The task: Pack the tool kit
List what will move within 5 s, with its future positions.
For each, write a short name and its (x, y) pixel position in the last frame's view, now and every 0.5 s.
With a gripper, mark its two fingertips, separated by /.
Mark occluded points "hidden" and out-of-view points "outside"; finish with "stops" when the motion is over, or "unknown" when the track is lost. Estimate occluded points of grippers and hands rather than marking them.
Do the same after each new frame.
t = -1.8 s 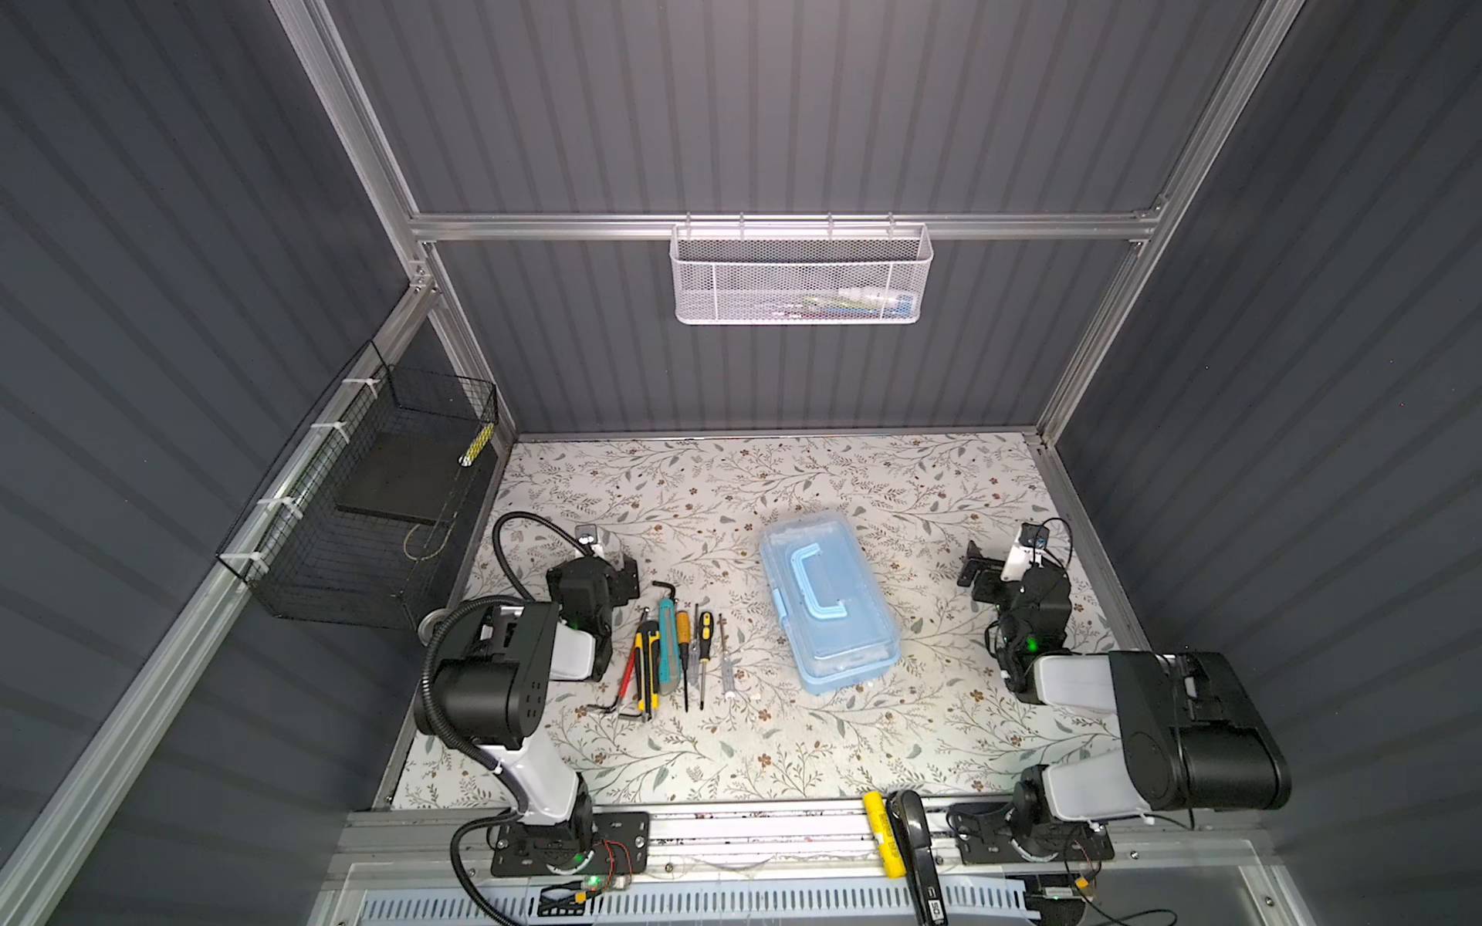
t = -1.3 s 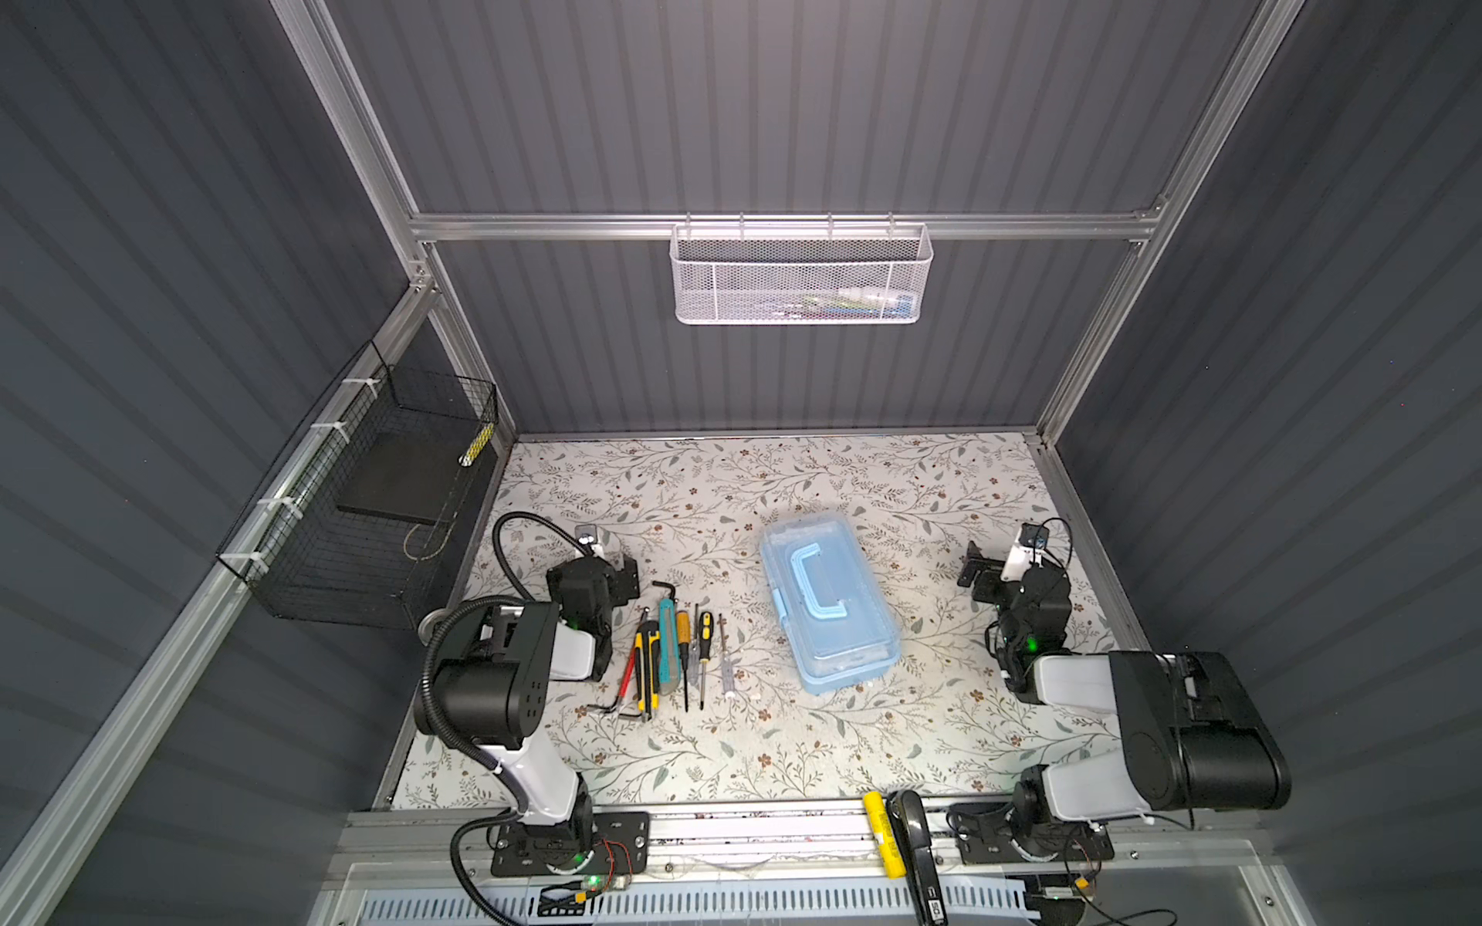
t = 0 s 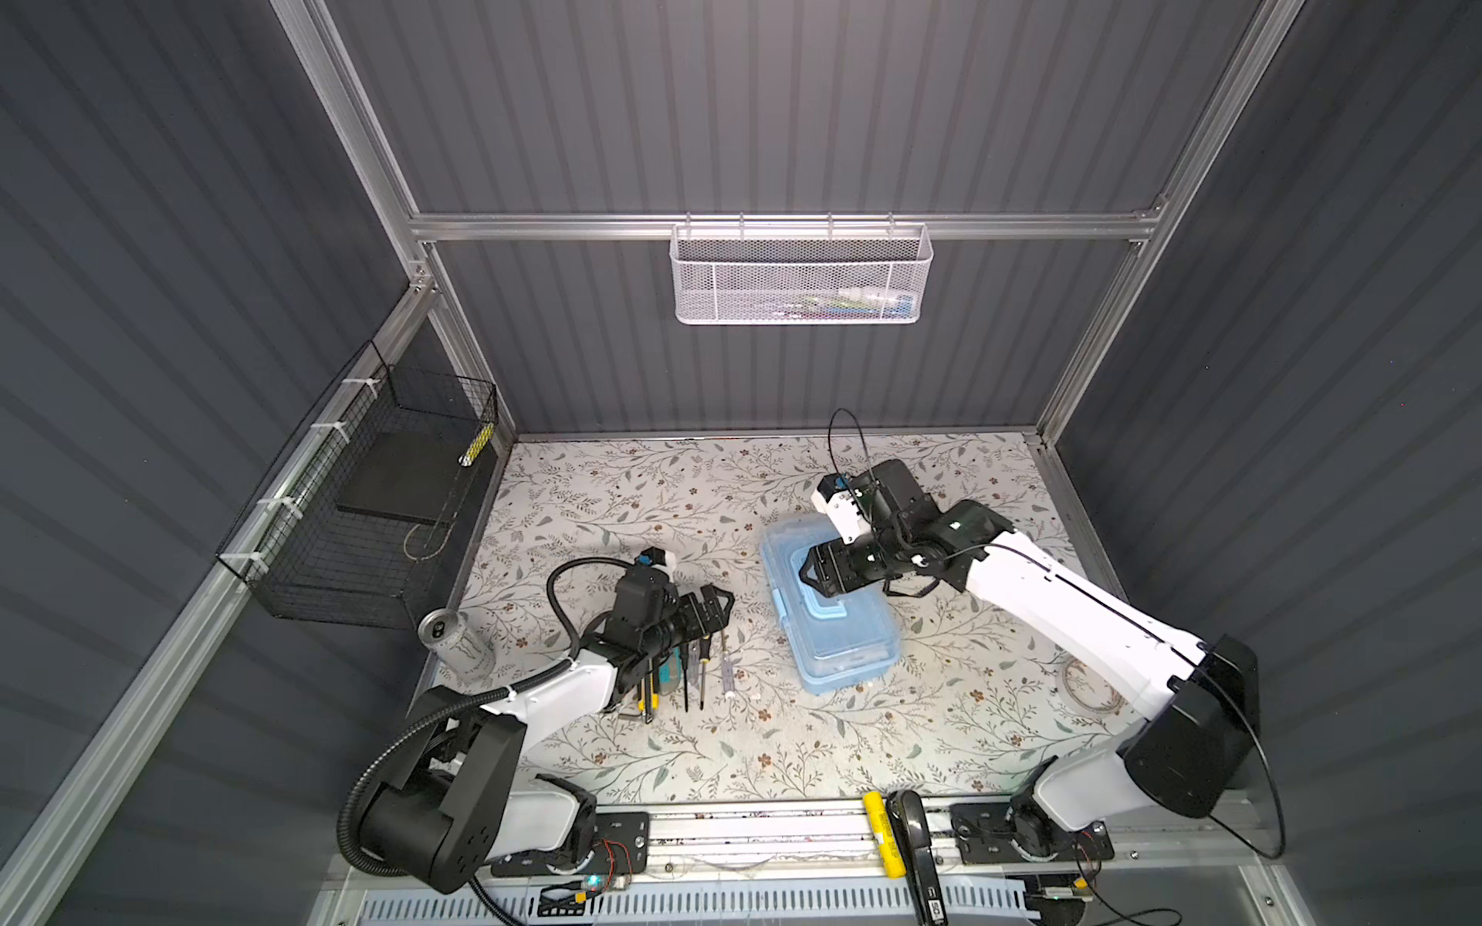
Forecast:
robot's left gripper: (690, 614)/(733, 597) (724, 619)/(767, 605) (727, 607)/(770, 593) (731, 606)/(774, 592) (732, 606)/(775, 592) (728, 603)/(772, 588) (705, 613)/(754, 597) (697, 607)/(747, 593) (689, 604)/(741, 590) (684, 607)/(737, 595) (697, 576)/(751, 567)
robot's right gripper: (802, 575)/(835, 564) (793, 598)/(822, 591) (785, 605)/(815, 599) (785, 611)/(813, 605) (787, 607)/(808, 606) (811, 591)/(817, 595) (848, 568)/(860, 569) (819, 576)/(851, 569) (823, 589)/(843, 585) (825, 587)/(830, 587) (817, 588)/(821, 588)

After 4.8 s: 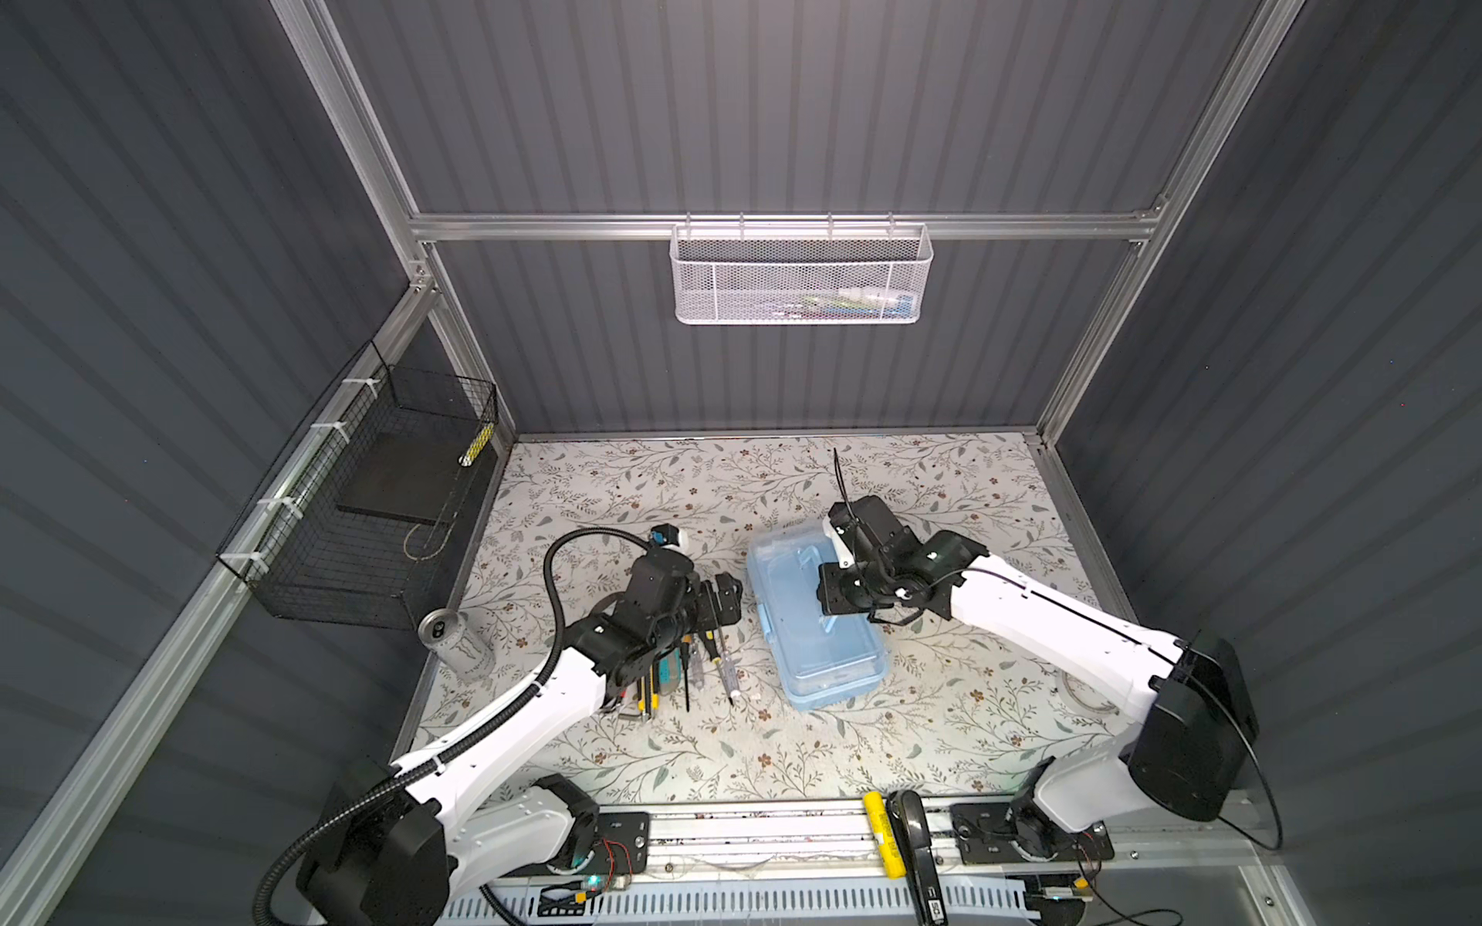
blue toolbox with clear lid: (817, 613) (817, 604) (834, 590) (841, 593) (843, 594) (844, 595) (841, 597) (848, 593) (848, 588) (865, 588) (848, 593)
robot's left gripper: (686, 595)/(740, 585) (709, 576)/(762, 566) (751, 568)/(801, 555) (778, 562)/(828, 547) (796, 551)/(847, 531) (807, 562)/(858, 542) (812, 566)/(864, 546) (850, 566)/(891, 547) (820, 566)/(864, 549) (754, 569)/(799, 551) (729, 592)/(779, 576)
robot's right gripper: (819, 593)/(824, 593) (842, 581)/(845, 582) (873, 577)/(876, 579) (881, 581)/(884, 582) (883, 590)/(886, 592) (881, 591)/(884, 592) (877, 590)/(880, 591) (882, 591)/(886, 592) (885, 581)/(889, 583) (876, 570)/(880, 571) (866, 571)/(870, 573)

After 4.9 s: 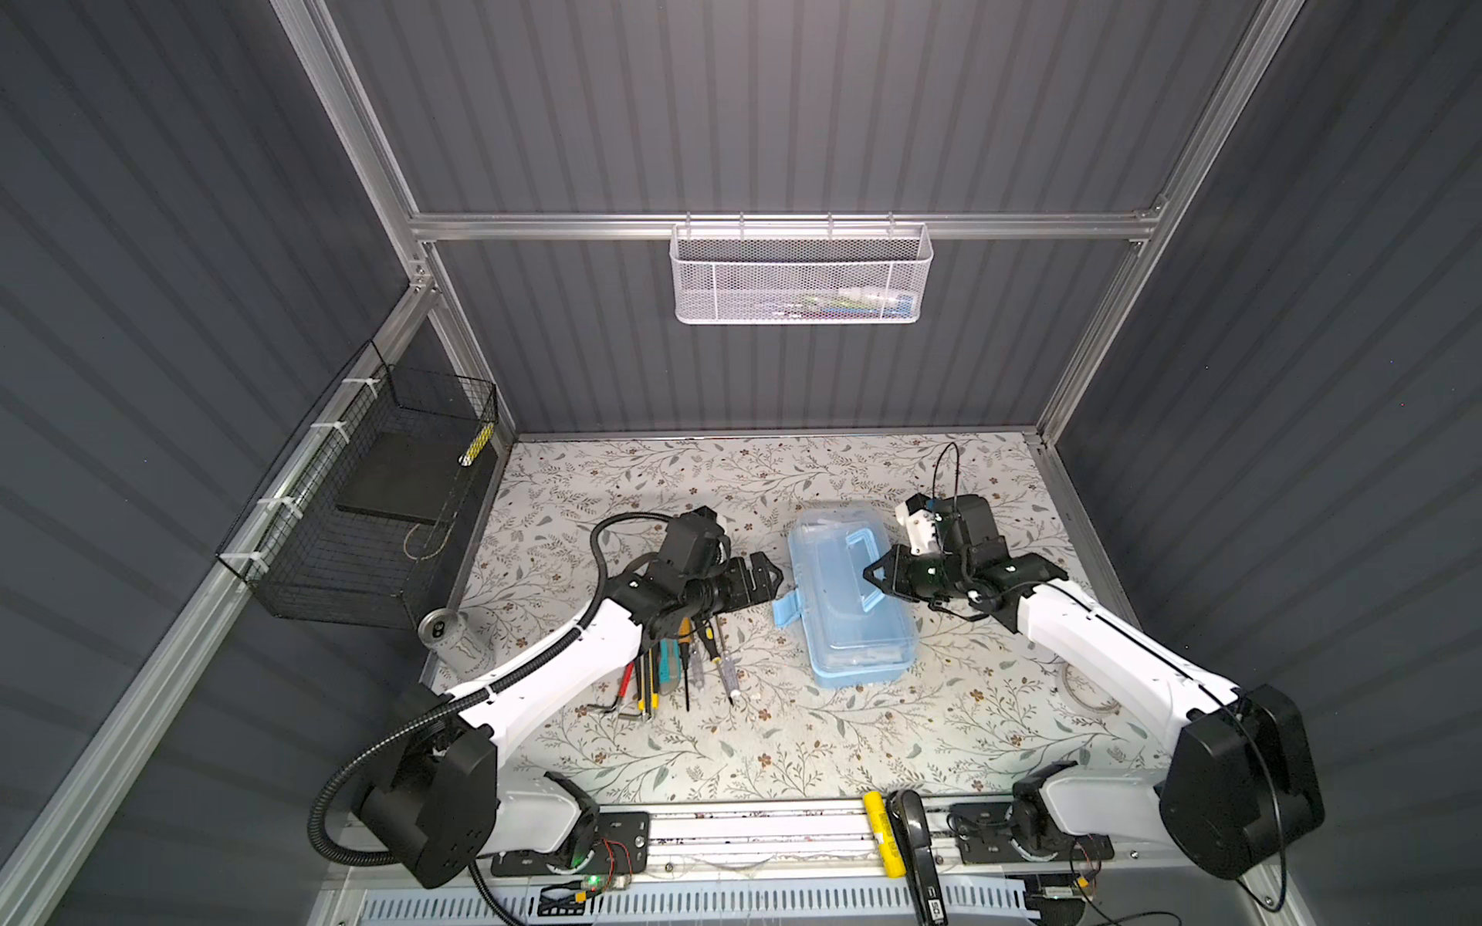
robot's left gripper: (731, 591)/(781, 575) (724, 608)/(775, 592) (732, 612)/(781, 597) (740, 605)/(788, 589) (739, 606)/(787, 589) (732, 606)/(781, 589) (739, 607)/(787, 590) (742, 610)/(790, 594) (743, 612)/(791, 595) (751, 616)/(800, 604) (755, 611)/(803, 600)
robot's right gripper: (865, 573)/(870, 575) (877, 557)/(880, 559) (875, 557)/(877, 559) (873, 558)/(875, 560) (876, 556)/(878, 559) (880, 554)/(881, 557) (878, 554)/(880, 556) (890, 553)/(892, 555) (935, 557)/(943, 566) (958, 559)/(969, 570) (972, 544)/(989, 552)

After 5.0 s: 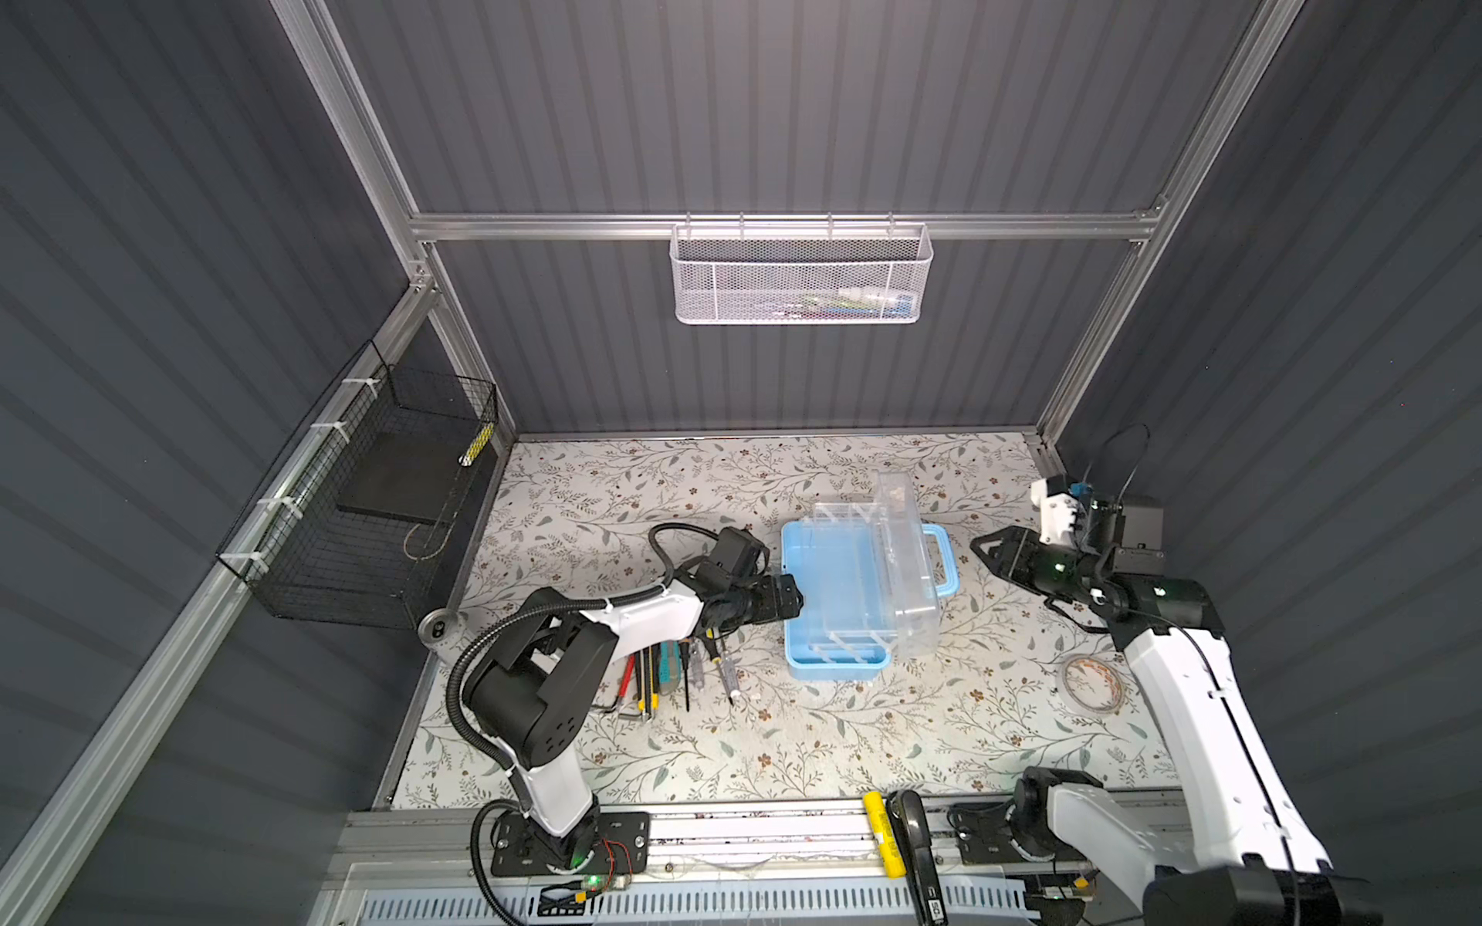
blue toolbox with clear lid: (861, 583) (861, 583) (864, 586) (879, 590) (892, 595) stops
robot's left gripper: (755, 611)/(803, 600) (752, 612)/(801, 601) (749, 615)/(798, 606) (757, 619)/(805, 611) (735, 583)/(789, 579) (605, 596)/(671, 588) (575, 624)/(642, 613) stops
robot's right gripper: (972, 544)/(988, 552) (860, 539)/(862, 539) (847, 559)/(849, 559) (896, 578)/(898, 578) (885, 583)/(890, 583) (751, 646)/(769, 635) (722, 671)/(740, 659) (722, 667)/(739, 655) (728, 669)/(744, 659) (733, 663)/(741, 658) (763, 603)/(772, 600)

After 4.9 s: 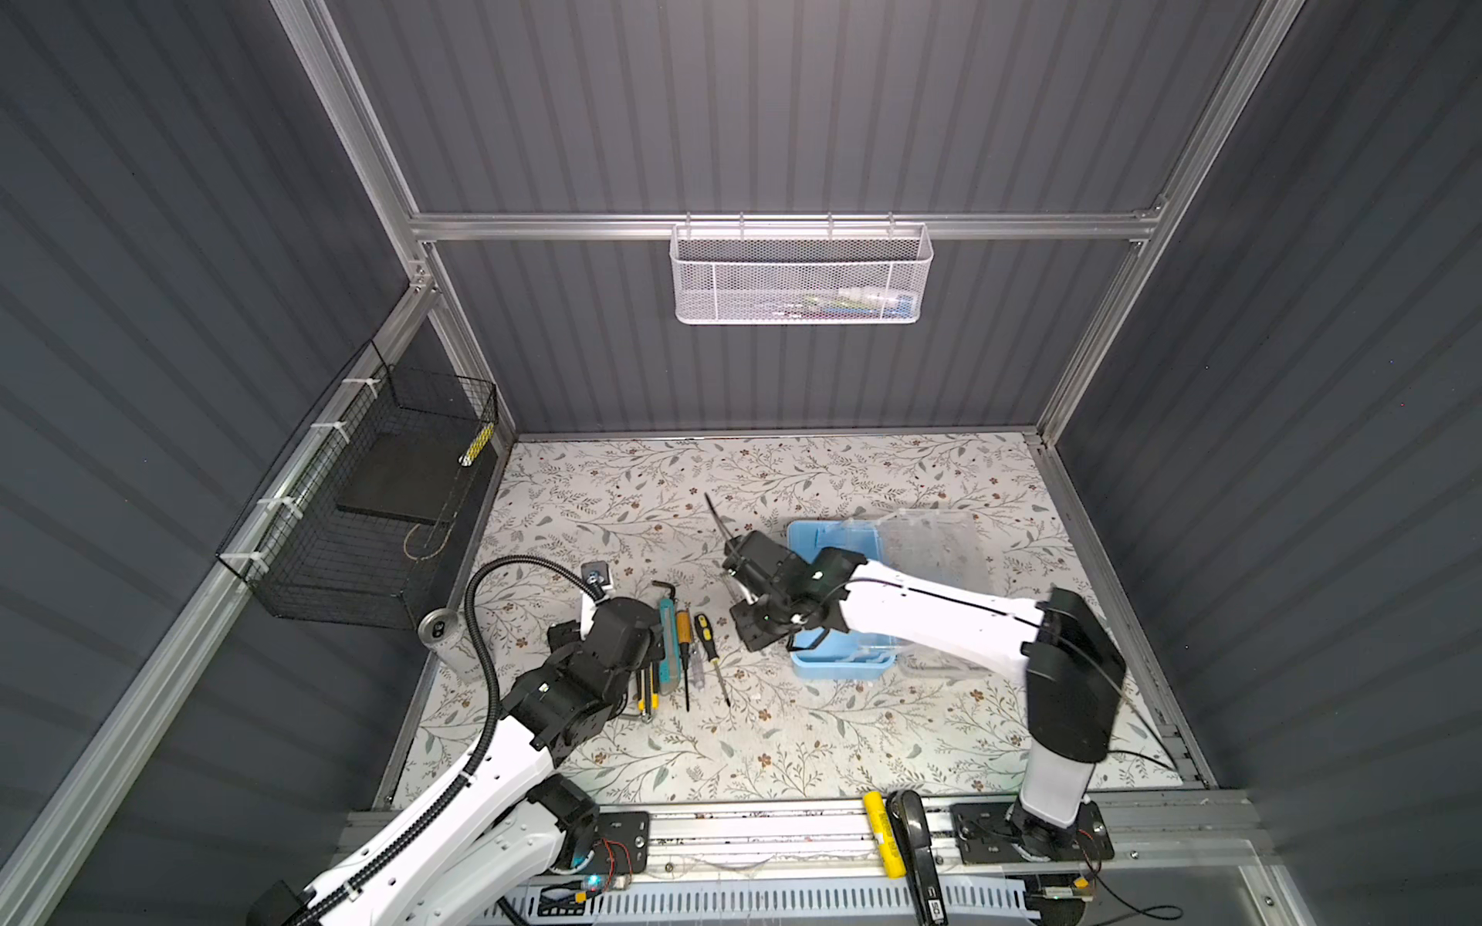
robot's right gripper: (745, 627)/(753, 622) (882, 571)/(891, 570) (927, 589)/(936, 589) (913, 579)/(936, 579) (783, 609)/(806, 599) (707, 649)/(728, 636) (691, 647)/(713, 634) (695, 646)/(715, 634) (695, 634)/(719, 620) (698, 619)/(714, 611) (700, 620)/(712, 614)

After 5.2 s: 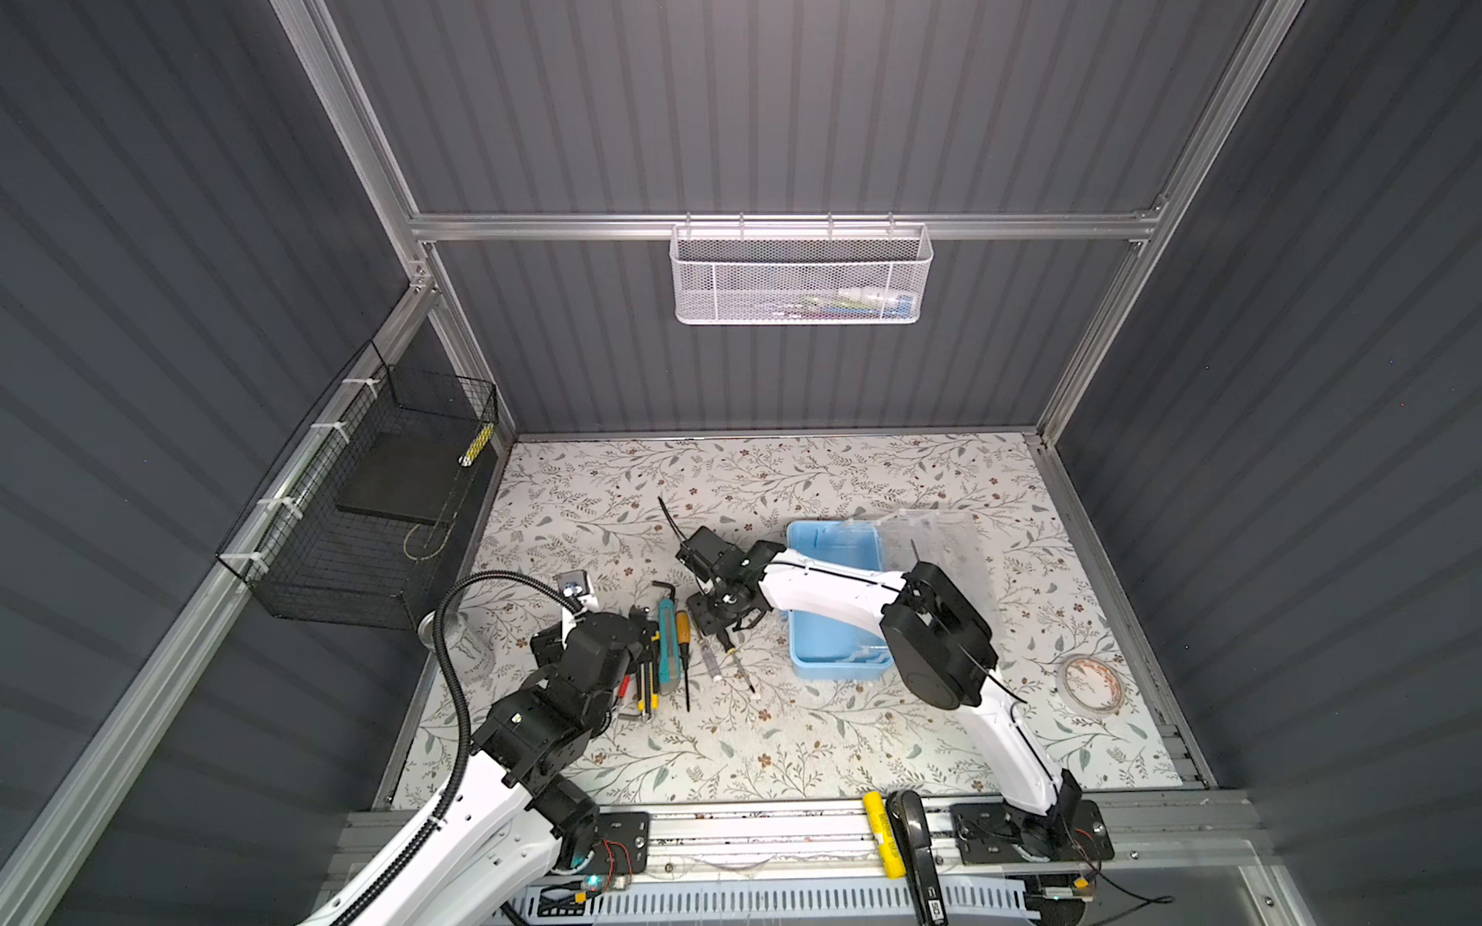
black and yellow screwdriver: (727, 641) (779, 603) (905, 564) (941, 580) stops
robot's right gripper: (701, 619)/(713, 612) (747, 555)/(760, 550) (900, 518)/(914, 518) (924, 531)/(939, 531) (918, 537)/(941, 536) (786, 573)/(809, 562) (704, 660)/(725, 645) (697, 675)/(718, 660) (701, 670)/(715, 660) (714, 656)/(722, 650) (762, 591)/(771, 587)

